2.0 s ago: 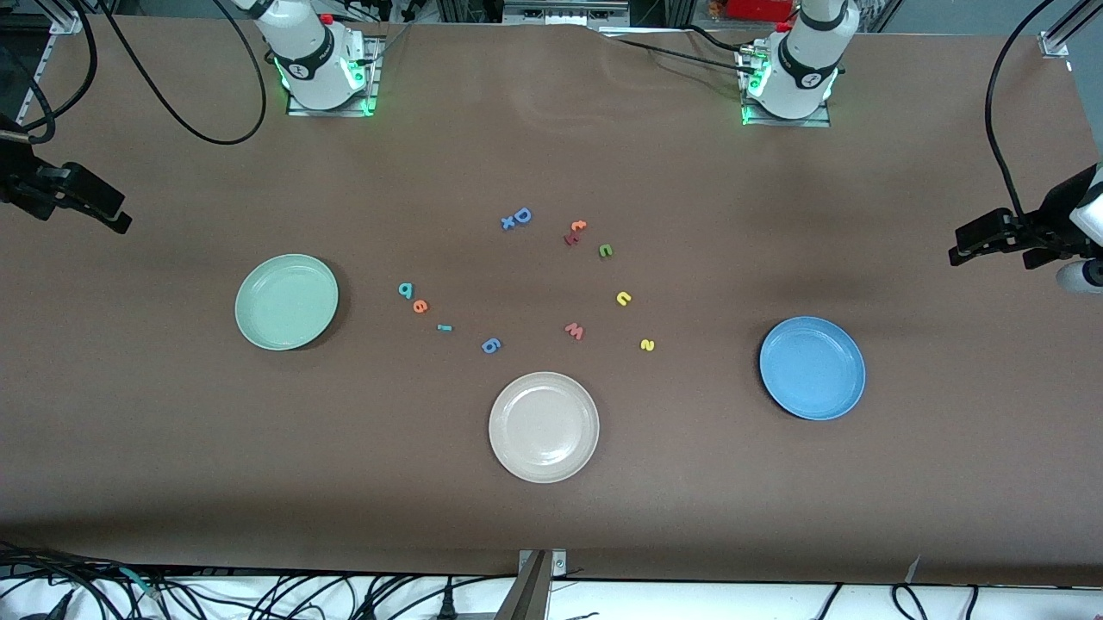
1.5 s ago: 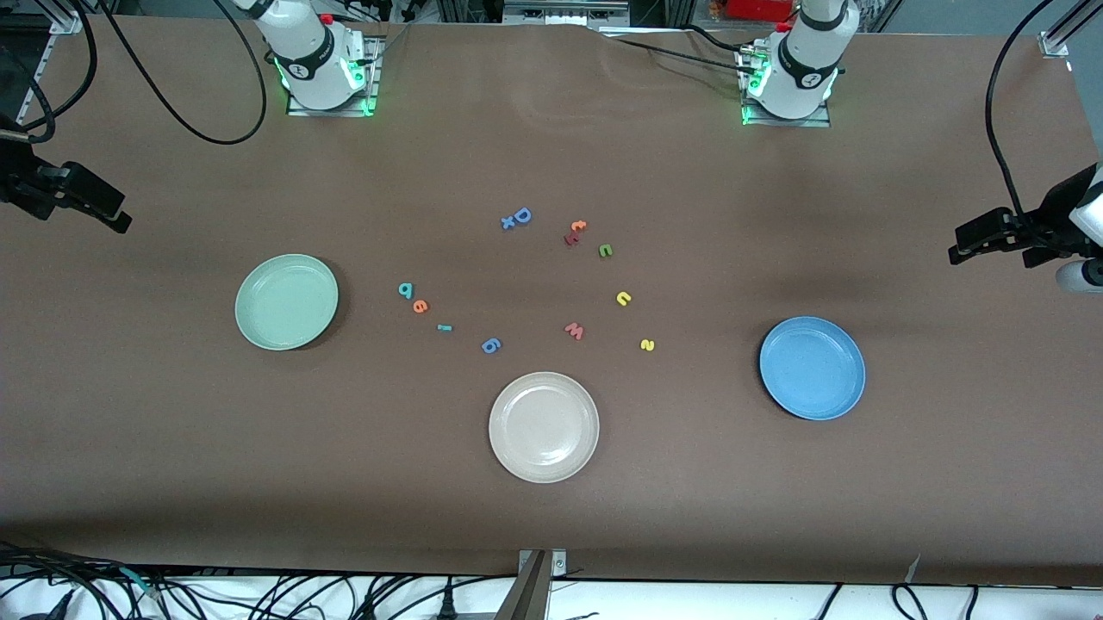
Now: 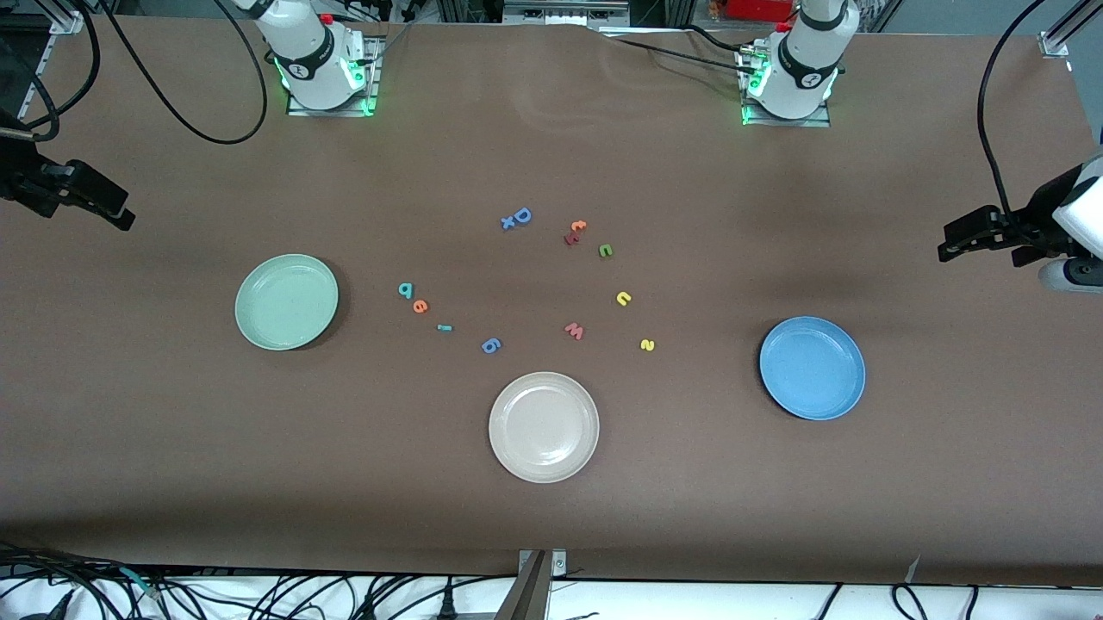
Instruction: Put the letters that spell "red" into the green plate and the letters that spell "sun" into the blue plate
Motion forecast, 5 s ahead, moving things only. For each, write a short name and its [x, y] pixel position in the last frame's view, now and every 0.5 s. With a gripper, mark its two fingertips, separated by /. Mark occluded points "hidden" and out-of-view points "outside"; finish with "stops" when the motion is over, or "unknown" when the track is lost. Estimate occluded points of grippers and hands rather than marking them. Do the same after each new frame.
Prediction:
robot's right gripper: [58, 213]/[128, 224] [58, 213]/[129, 224] [59, 213]/[129, 224] [60, 213]/[130, 224] [60, 213]/[130, 224] [58, 213]/[129, 225] [55, 211]/[124, 225] [53, 209]/[120, 227] [95, 209]/[156, 232] [258, 247]/[309, 273] [350, 274]/[393, 294]

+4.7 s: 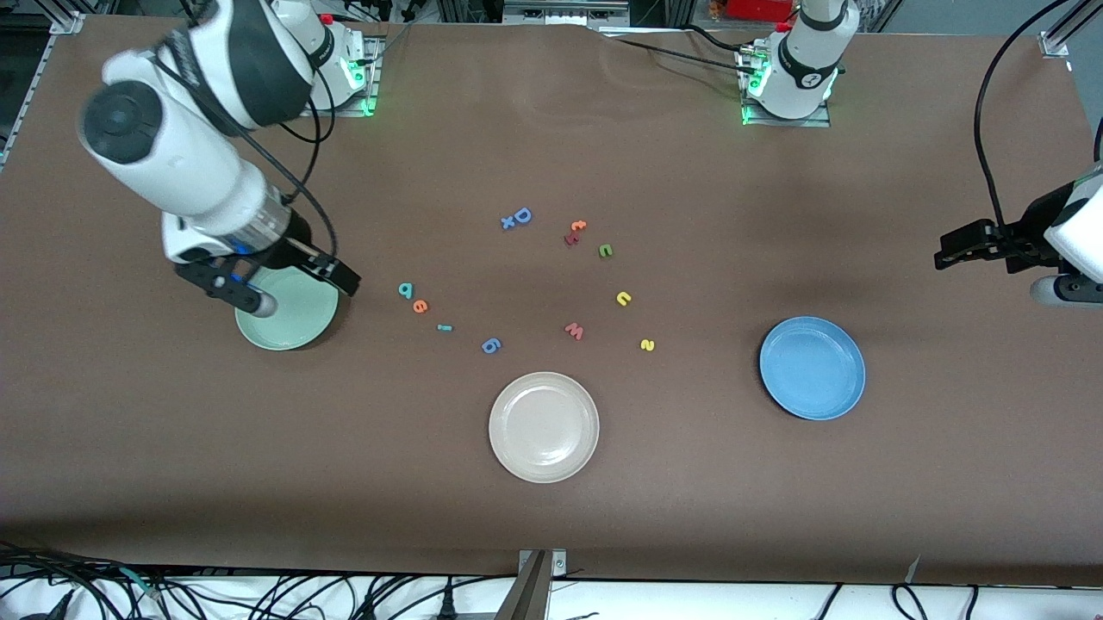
robot's left gripper: [936, 264]/[1000, 268] [926, 267]/[989, 272] [855, 283]/[909, 291] [777, 305]/[828, 316] [758, 331]/[807, 329] [698, 335]/[749, 339] [670, 347]/[717, 352] [645, 351]/[691, 358] [632, 348]/[676, 355] [625, 343]/[666, 349] [625, 343]/[659, 348]
robot's right gripper: [303, 265]/[350, 289] [361, 272]/[404, 288] [360, 265]/[405, 276] [373, 271]/[416, 278] [378, 280]/[419, 285] [387, 281]/[420, 285] [389, 285]/[419, 289] [389, 289]/[414, 292] [392, 290]/[414, 294] stops

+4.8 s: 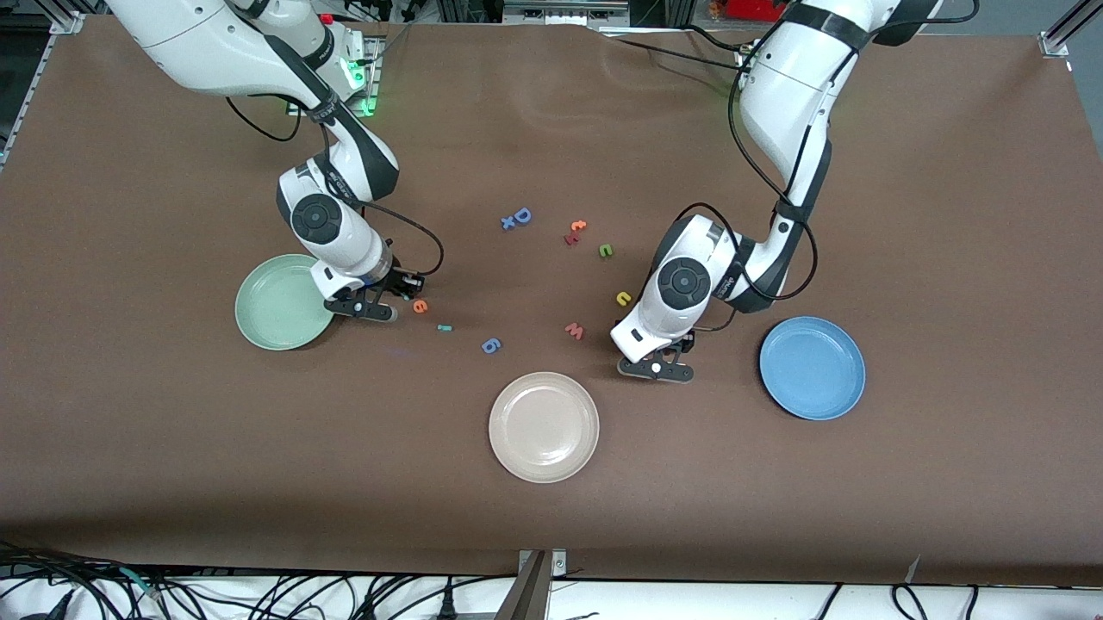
robot's left gripper: [623, 342]/[661, 348] [629, 345]/[655, 348] [636, 346]/[649, 348] [640, 349]/[654, 351] [677, 366]/[691, 366] [771, 375]/[786, 374] [840, 373]/[854, 371] [827, 371]/[847, 370] [781, 370]/[826, 366] [680, 357]/[721, 347] [623, 312]/[663, 298]
robot's right gripper: [398, 292]/[411, 295] [365, 291]/[378, 293] [284, 291]/[298, 292] [254, 286]/[267, 286] [258, 290]/[273, 290] [248, 286]/[285, 287] [307, 291]/[345, 300] [378, 311]/[414, 323] [398, 309]/[433, 320] [397, 303]/[431, 312] [403, 304]/[428, 311]

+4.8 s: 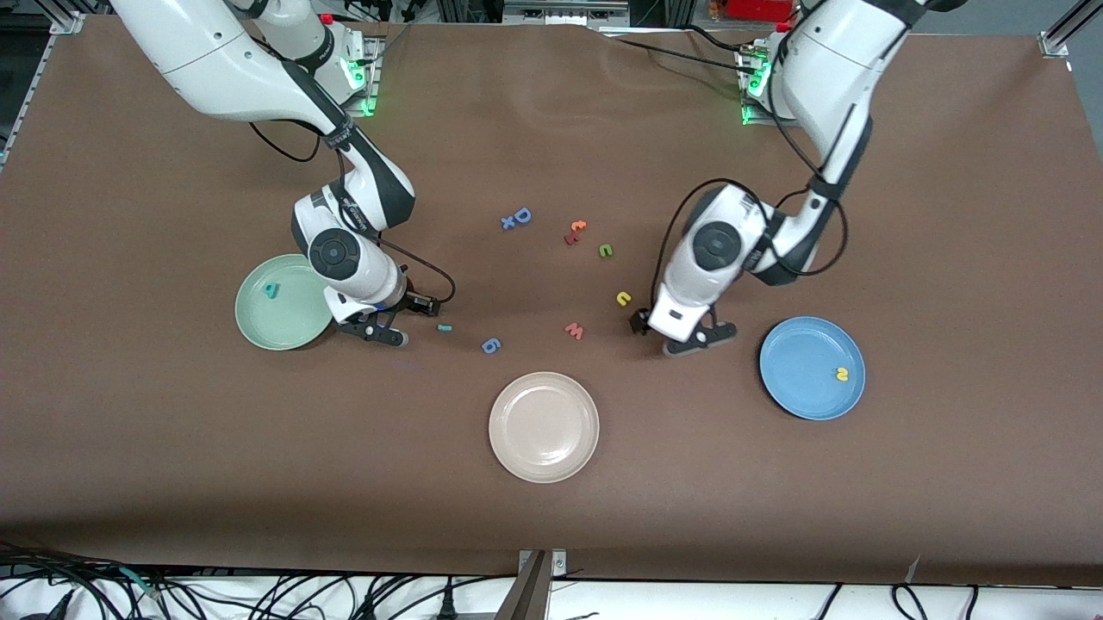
robot's left gripper: [640, 329]/[681, 317] [611, 301]/[652, 289] [609, 298]/[649, 287] [611, 298]/[648, 289] [610, 301]/[641, 294] [610, 298]/[638, 292] [610, 296]/[633, 292] [610, 300]/[626, 297] [611, 300]/[625, 297] [624, 305]/[638, 302] [692, 334]/[707, 331]
robot's right gripper: [399, 303]/[429, 311] [405, 305]/[427, 311] [408, 306]/[422, 309] [404, 305]/[417, 308] [365, 295]/[380, 300] [285, 293]/[301, 295] [271, 291]/[288, 292] [271, 291]/[301, 294] [286, 285]/[330, 294] [355, 304]/[392, 328] [422, 310]/[445, 343]

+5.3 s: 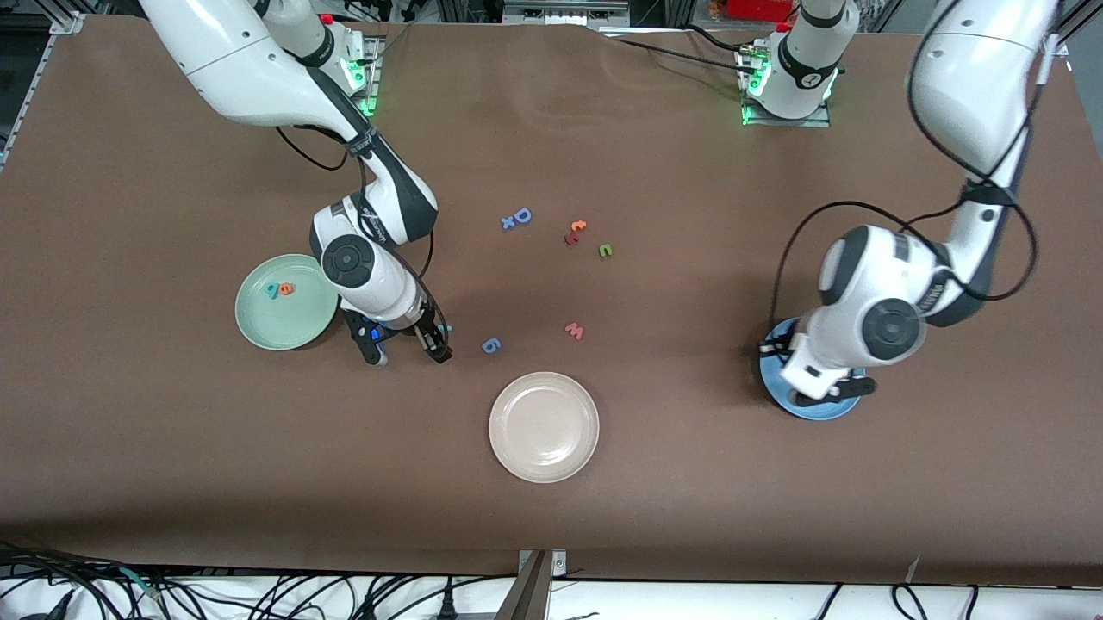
teal letter r: [445, 327] [445, 327] hidden hidden hidden hidden hidden hidden [321, 293] stops
robot's left gripper: [764, 345]/[779, 342] [813, 359]/[834, 356] [781, 358]/[827, 352] [695, 331]/[739, 321] [622, 283]/[665, 270] [588, 254]/[629, 242] [590, 251]/[629, 240] [588, 250]/[626, 240] [588, 249]/[620, 240] [589, 254]/[619, 246] [590, 255]/[617, 248]
robot's right gripper: [427, 317]/[447, 352] [429, 316]/[446, 350] [435, 315]/[450, 346] [444, 331]/[446, 335] [439, 330]/[441, 334] [374, 308]/[377, 312] [317, 293]/[320, 296] [308, 295]/[312, 298] [290, 290]/[313, 304] [242, 280]/[284, 307] [185, 272]/[238, 295]

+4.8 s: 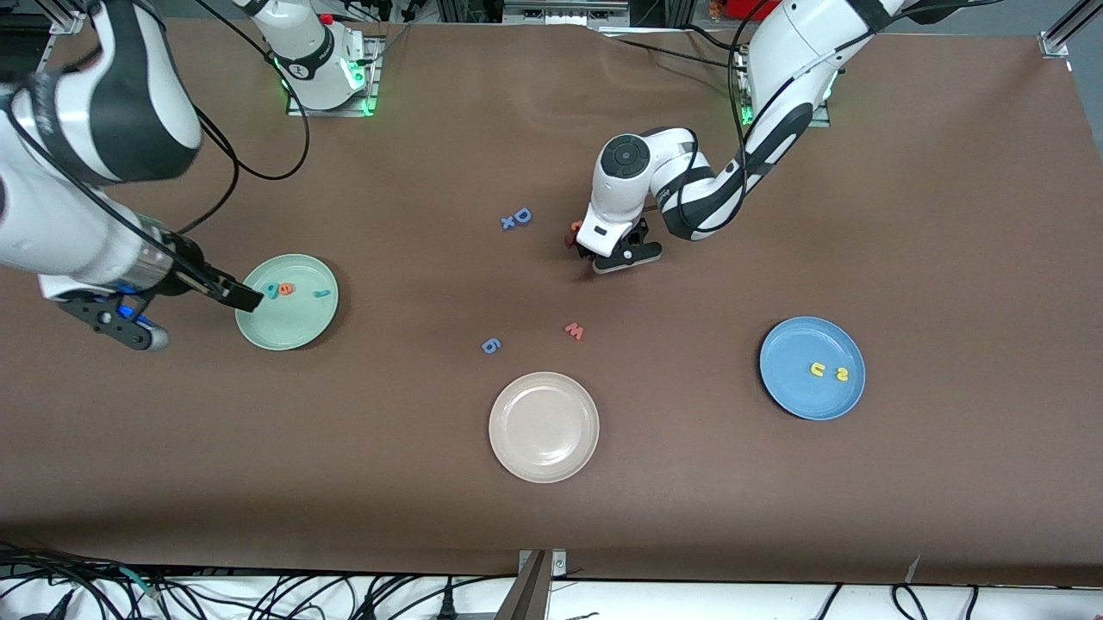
robot's left gripper: [591, 255]/[618, 248] [589, 254]/[616, 247] [589, 253]/[610, 247] [591, 253]/[607, 249] [593, 253]/[604, 250] [608, 269]/[619, 265] [644, 314]/[656, 310] [712, 345]/[725, 341] [796, 362]/[810, 359] [807, 365]/[838, 358] [844, 372]/[890, 359]
robot's right gripper: [208, 272]/[257, 299] [133, 252]/[196, 268] [88, 228]/[161, 241] [100, 231]/[173, 243] [109, 233]/[180, 245] [111, 229]/[182, 241] [120, 228]/[191, 239] stops

